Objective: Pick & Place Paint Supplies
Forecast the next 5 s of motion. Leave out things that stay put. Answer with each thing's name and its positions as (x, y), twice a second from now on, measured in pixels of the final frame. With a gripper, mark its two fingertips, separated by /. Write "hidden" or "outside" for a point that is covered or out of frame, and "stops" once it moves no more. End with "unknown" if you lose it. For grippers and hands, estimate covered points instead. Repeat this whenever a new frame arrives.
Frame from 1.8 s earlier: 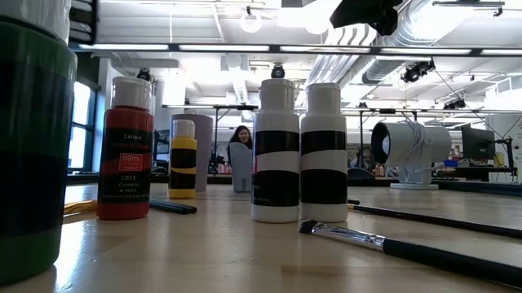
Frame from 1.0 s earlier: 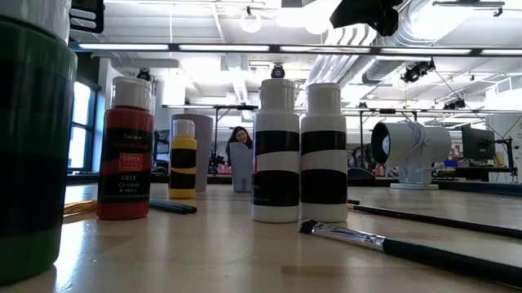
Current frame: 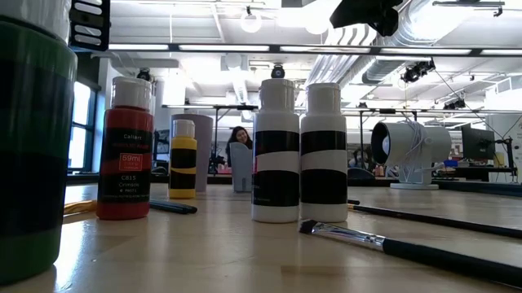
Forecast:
pink paint bottle: hidden hidden hidden hidden (85, 37) (125, 39) (193, 41) (232, 56) (249, 89) (250, 122) (249, 143)
robot's left gripper: outside outside outside outside outside outside outside (235, 23)/(237, 15) (255, 63)/(259, 58) (261, 92)/(266, 88) (259, 117)/(264, 115)
robot's right gripper: (331, 22)/(332, 26) (331, 22)/(332, 26) (331, 22)/(332, 26) (331, 22)/(332, 26) (331, 22)/(332, 26) (333, 15)/(333, 19) (353, 6)/(350, 10) outside (395, 1)/(391, 6) (399, 1)/(394, 6) (398, 4)/(393, 9)

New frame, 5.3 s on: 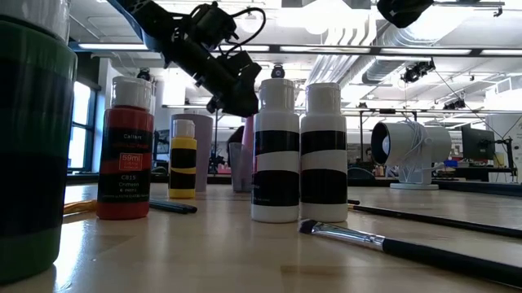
robot's left gripper: (258, 119)/(264, 116) (258, 119)/(264, 117) (257, 120)/(268, 115) (262, 97)/(273, 91) (256, 90)/(266, 84) (245, 78)/(248, 76) (182, 28)/(182, 28) (136, 23)/(135, 23) (122, 37)/(121, 37) (123, 40)/(122, 40) (127, 46)/(127, 46)
robot's right gripper: (398, 4)/(393, 9) (398, 4)/(393, 9) (400, 6)/(395, 11) (400, 6)/(395, 11) (400, 7)/(395, 11) (401, 9)/(397, 13) (395, 6)/(391, 11) outside/(339, 4) (347, 32)/(346, 36) (344, 42)/(343, 45) (343, 44)/(342, 47)

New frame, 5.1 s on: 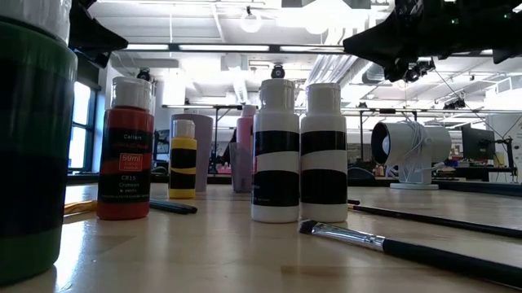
robot's right gripper: (343, 44)/(342, 47) (343, 44)/(342, 47) (343, 44)/(342, 48) (343, 45)/(342, 48) (343, 43)/(343, 47) (337, 68)/(336, 71) (324, 98)/(322, 101) (327, 100)/(325, 103) (318, 102)/(317, 104) (318, 96)/(317, 99) (319, 95)/(317, 98)

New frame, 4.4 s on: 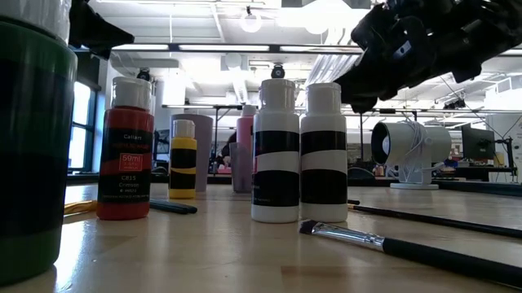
robot's right gripper: (318, 95)/(317, 97) (319, 95)/(317, 98) (313, 114)/(311, 116) (307, 116)/(307, 118) (312, 120)/(309, 126) (312, 112)/(308, 121) (301, 120)/(296, 132) (283, 121)/(279, 133) (275, 135)/(272, 146) (274, 129)/(271, 140) (273, 130)/(271, 137)

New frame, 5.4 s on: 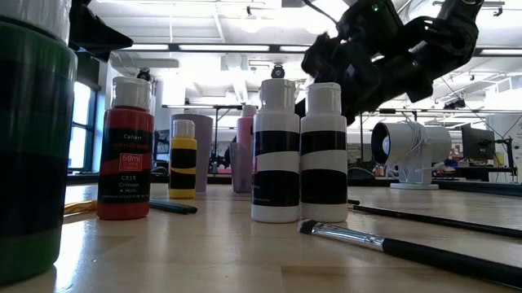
robot's right gripper: (273, 123)/(272, 131) (294, 67)/(294, 74) (302, 74)/(305, 78) (309, 98)/(313, 102) (317, 111)/(321, 115) (307, 133)/(310, 136) (307, 145)/(312, 147) stops

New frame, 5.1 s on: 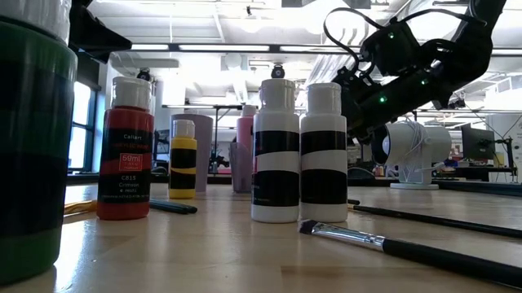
robot's left gripper: (132, 47)/(132, 47) (132, 47)/(131, 47) (131, 48)/(131, 47) (131, 48)/(131, 48) (131, 48)/(131, 48) (131, 48)/(131, 48) (132, 48)/(131, 47) (143, 54)/(143, 54) stops
robot's right gripper: (304, 143)/(311, 148) (305, 138)/(311, 143) (321, 129)/(327, 135) (328, 106)/(331, 115) (332, 69)/(330, 86) (340, 39)/(329, 63) (340, 39)/(329, 63) (338, 45)/(329, 67) (338, 53)/(330, 73) (336, 56)/(329, 75) (336, 57)/(329, 76)

